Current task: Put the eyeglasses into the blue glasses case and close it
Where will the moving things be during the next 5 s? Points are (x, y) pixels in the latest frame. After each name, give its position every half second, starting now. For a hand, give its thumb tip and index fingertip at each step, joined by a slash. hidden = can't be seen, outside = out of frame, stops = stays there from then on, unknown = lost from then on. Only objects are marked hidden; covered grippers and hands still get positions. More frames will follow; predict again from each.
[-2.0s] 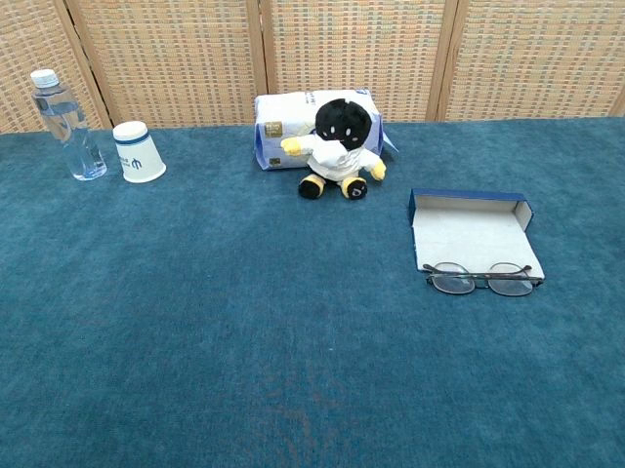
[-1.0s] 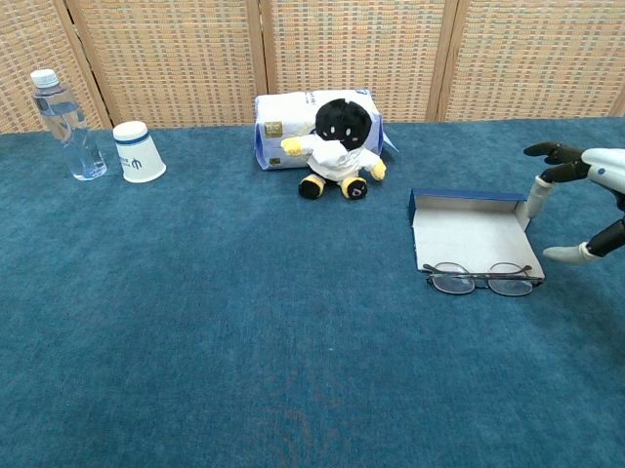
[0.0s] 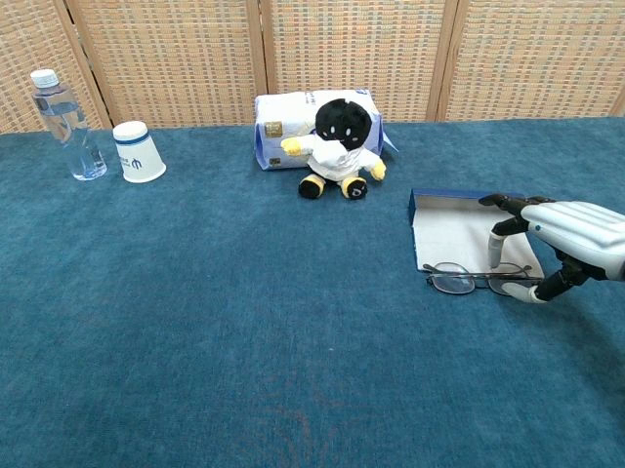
dark-framed eyeglasses: (483, 279) (483, 279) (486, 280) (485, 261) (489, 236) (480, 223) (468, 214) (462, 222) stops
five-fingered robot hand: (503, 287)/(494, 267) (493, 286)/(490, 271) (490, 285)/(495, 274) (483, 266)/(491, 257) (485, 239)/(494, 230) (477, 227)/(485, 218) (468, 218)/(472, 207) (468, 222)/(458, 201) (471, 212)/(447, 161) (475, 220)/(442, 148) (481, 269)/(447, 214)

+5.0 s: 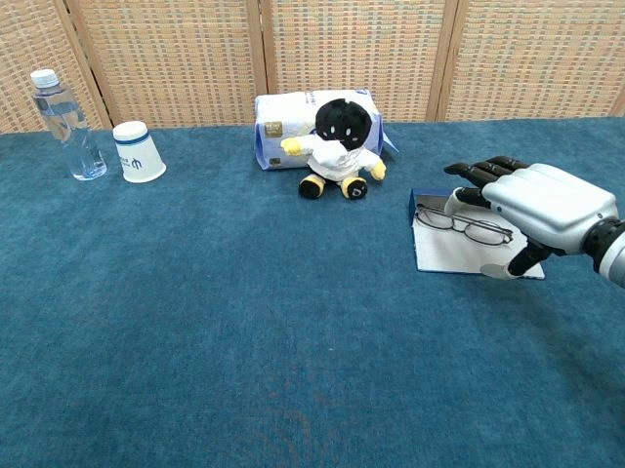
dark-framed eyeglasses: (464, 225) (464, 225) (464, 225) (464, 225) (463, 218) (460, 210) (459, 199) (460, 193) (461, 193) (466, 197) (483, 210)
blue glasses case: (475, 232) (475, 232) (475, 232) (475, 232) (473, 223) (472, 209) (468, 196) (468, 188) (468, 188) (474, 192) (488, 204)
five-fingered robot hand: (481, 269)/(447, 214) (476, 280)/(443, 228) (473, 276)/(446, 232) (473, 279)/(444, 237) (470, 265)/(453, 239) (470, 241)/(456, 214) (475, 223)/(465, 199) (475, 206)/(467, 185) (470, 206)/(472, 195) (479, 218)/(485, 210) (507, 220)/(513, 211)

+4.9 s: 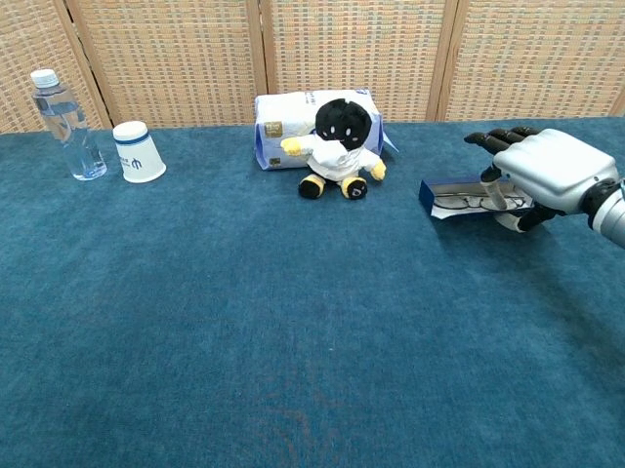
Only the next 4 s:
dark-framed eyeglasses: (477, 203) (508, 238) (528, 277) (520, 274) hidden hidden hidden hidden hidden
blue glasses case: (482, 196) (512, 235) (535, 274) (521, 275) (516, 273) (515, 272) (515, 272) (518, 274) (520, 275)
five-fingered robot hand: (494, 214)/(503, 207) (557, 242)/(555, 230) (568, 279)/(576, 266) (539, 277)/(533, 257) (524, 267)/(461, 211) (526, 274)/(436, 201) (517, 298)/(431, 226) (499, 302)/(439, 250) (500, 291)/(437, 226)

